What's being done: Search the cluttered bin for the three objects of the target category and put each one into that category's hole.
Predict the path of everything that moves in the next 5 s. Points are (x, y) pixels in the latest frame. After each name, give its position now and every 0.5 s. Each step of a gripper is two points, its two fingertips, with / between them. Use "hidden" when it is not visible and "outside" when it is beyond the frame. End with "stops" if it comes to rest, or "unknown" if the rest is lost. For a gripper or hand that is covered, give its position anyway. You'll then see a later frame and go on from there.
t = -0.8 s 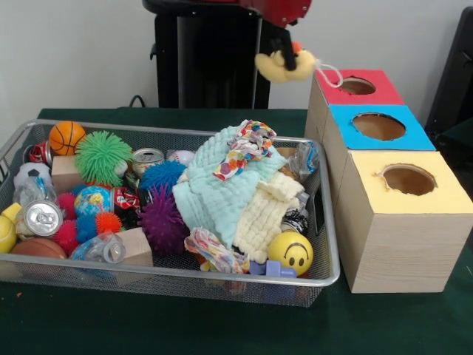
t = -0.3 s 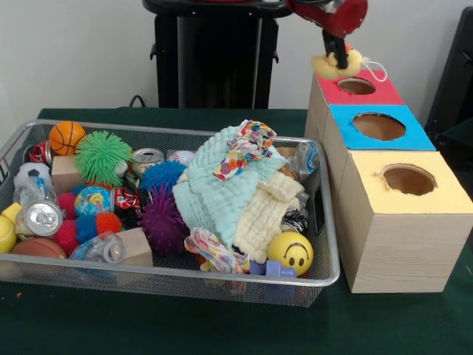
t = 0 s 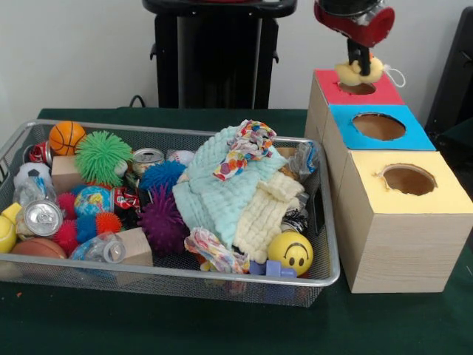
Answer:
yellow plush duck: (359, 71) (382, 87) (385, 90) (381, 89) (371, 88) (355, 85) (351, 84) (353, 83) (355, 81) hidden hidden
gripper: (354, 70)/(354, 70) (379, 88)/(379, 88) (380, 91)/(380, 91) (379, 91)/(379, 90) (369, 89)/(369, 88) (348, 85)/(348, 84) (346, 84)/(346, 84) (347, 87)/(341, 81) (341, 90)/(328, 75) (338, 63)/(325, 48) (292, 54)/(279, 37)

